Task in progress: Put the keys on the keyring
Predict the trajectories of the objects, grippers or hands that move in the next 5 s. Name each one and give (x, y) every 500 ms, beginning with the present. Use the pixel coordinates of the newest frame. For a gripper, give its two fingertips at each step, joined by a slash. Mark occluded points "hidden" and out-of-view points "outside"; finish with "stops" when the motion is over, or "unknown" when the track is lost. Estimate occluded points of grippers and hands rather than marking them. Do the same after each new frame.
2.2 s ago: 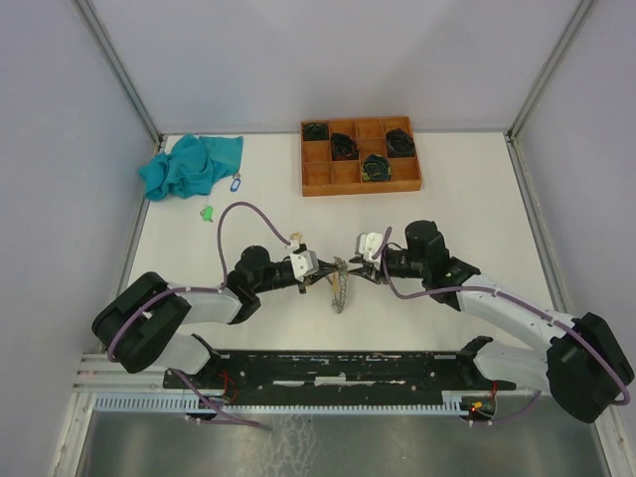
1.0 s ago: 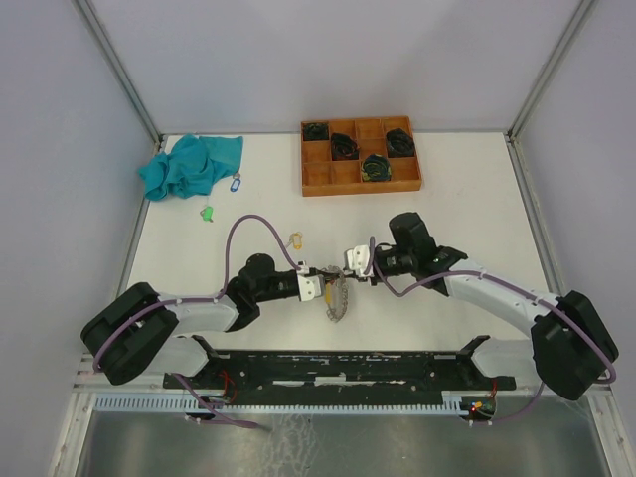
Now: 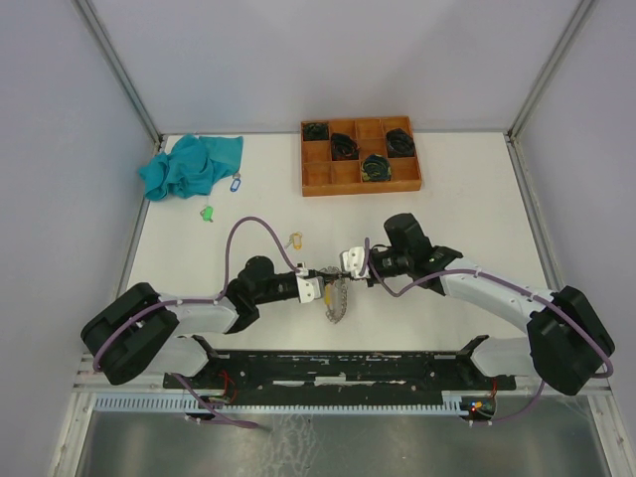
large metal keyring with small rings: (337, 294) (338, 290) (339, 288) (339, 287) (346, 291) (350, 286) stops
robot's left gripper: (339, 276)/(339, 276) (338, 275)/(338, 275) (339, 273)/(339, 273) (339, 272)/(339, 272) (332, 265)/(335, 272) (315, 250)/(321, 256) (317, 261)/(324, 266) (322, 263)/(328, 269) (316, 269)/(321, 274) stops
robot's right gripper: (342, 275)/(342, 275) (342, 274)/(341, 271) (341, 272)/(340, 269) (340, 270)/(340, 270) (350, 274)/(350, 274) (354, 269)/(354, 269) stops

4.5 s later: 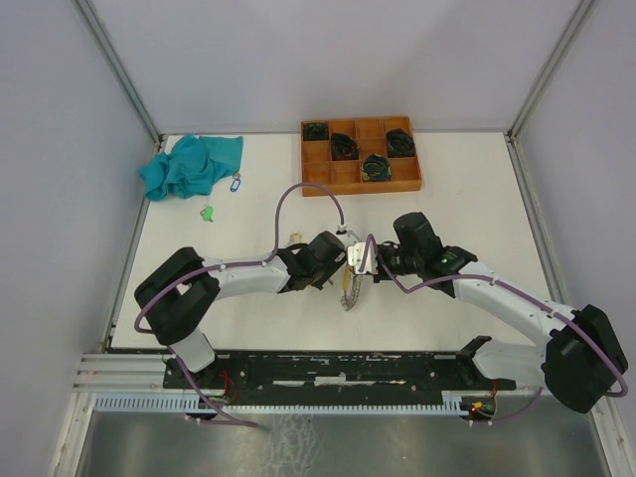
key with yellow tag: (320, 278) (320, 278) (320, 278) hidden (318, 254) (326, 262) (333, 270) (336, 277) stops
robot's left gripper: (319, 269)/(323, 273) (319, 270)/(322, 273) (321, 270)/(321, 270) (316, 263)/(316, 263) (319, 248)/(319, 248) (327, 257)/(327, 257) (331, 266)/(331, 266) (335, 273)/(335, 273) stops
robot's right gripper: (358, 266)/(358, 266) (359, 267)/(359, 267) (359, 267)/(359, 267) (359, 267)/(359, 267) (357, 262)/(357, 262) (357, 262)/(357, 262) (351, 265)/(351, 265) (348, 268)/(348, 268) stops

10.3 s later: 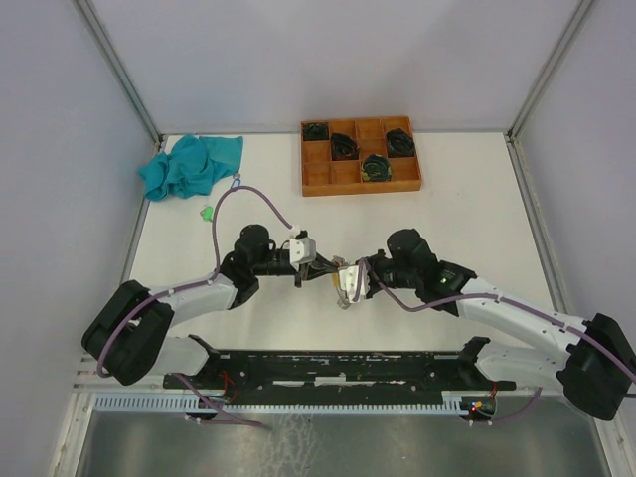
large metal keyring with small rings: (342, 284) (343, 280) (341, 273) (339, 273) (336, 275) (336, 274) (335, 273) (334, 269) (340, 267) (335, 277) (337, 284)
key with yellow tag: (336, 275) (340, 270) (337, 262) (335, 262) (333, 263) (333, 263) (333, 262) (332, 258) (335, 263) (333, 272) (332, 278)
robot's left gripper: (339, 268)/(339, 268) (340, 265)/(340, 265) (334, 257)/(336, 262) (326, 254)/(329, 263) (331, 257)/(332, 265) (335, 258)/(336, 264) (337, 259)/(338, 264) (336, 262)/(336, 262) (337, 256)/(337, 256) (339, 267)/(339, 267) (338, 268)/(338, 268)
robot's right gripper: (346, 268)/(346, 268) (347, 264)/(347, 264) (343, 260)/(343, 260) (340, 256)/(340, 256) (339, 260)/(339, 260) (338, 262)/(338, 262) (338, 262)/(338, 262) (338, 263)/(338, 263) (348, 265)/(349, 256) (348, 262)/(348, 253) (340, 267)/(339, 260)

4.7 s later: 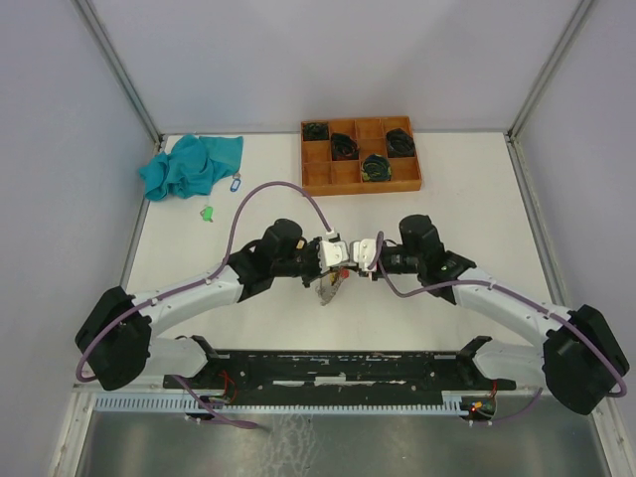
large metal keyring with small rings: (331, 283) (342, 285) (338, 290) (339, 288) (338, 288) (338, 283) (338, 272) (338, 274) (339, 278) (349, 278) (347, 272)
key with yellow tag: (332, 277) (332, 279) (330, 283) (331, 281) (331, 281) (333, 275) (337, 263) (336, 265) (338, 267) (346, 268) (353, 265)
robot's left gripper: (338, 269)/(338, 269) (338, 269)/(338, 269) (336, 272)/(336, 272) (336, 271)/(336, 271) (337, 271)/(337, 271) (338, 268)/(338, 268) (328, 248)/(332, 259) (330, 248)/(333, 257) (333, 261)/(333, 261) (337, 260)/(337, 260) (339, 260)/(339, 261)
robot's right gripper: (344, 267)/(344, 258) (339, 268)/(338, 261) (339, 269)/(338, 264) (338, 268)/(338, 265) (338, 269)/(337, 265) (339, 266)/(339, 266) (342, 257)/(342, 257) (341, 258)/(341, 258) (341, 264)/(341, 264) (342, 260)/(342, 260) (337, 254)/(337, 254)

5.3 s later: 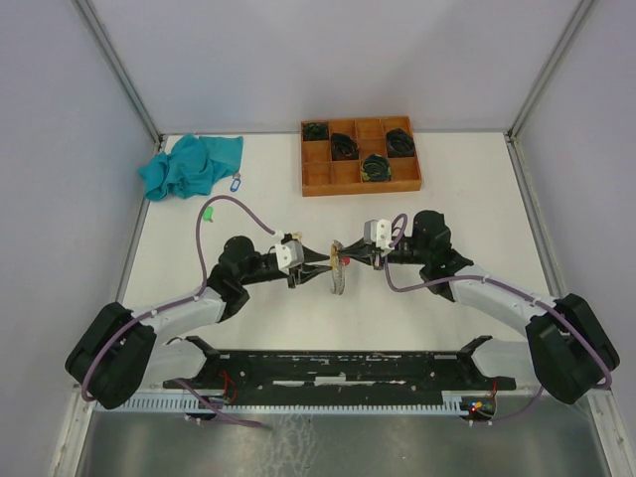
large metal keyring with small rings: (338, 268) (339, 271) (341, 272) (337, 273) (338, 276) (347, 278) (338, 274) (311, 271) (318, 274) (310, 272) (309, 271)
key with yellow tag: (334, 258) (336, 261) (338, 262) (336, 262) (337, 265) (344, 268) hidden (305, 260) (307, 258) (306, 264) (309, 264)
robot's left gripper: (330, 258)/(332, 266) (331, 254)/(333, 261) (333, 257)/(334, 262) (335, 257)/(336, 260) (336, 260)/(336, 260) (345, 261)/(345, 261) (333, 258)/(333, 258) (309, 254)/(309, 254) stops
robot's right gripper: (338, 252)/(338, 252) (338, 253)/(338, 253) (337, 255)/(337, 255) (336, 257)/(336, 257) (341, 261)/(341, 257) (353, 259)/(354, 251) (353, 256)/(356, 243) (339, 255)/(342, 243) (324, 253)/(326, 241) (315, 255)/(316, 245) (314, 253)/(314, 253)

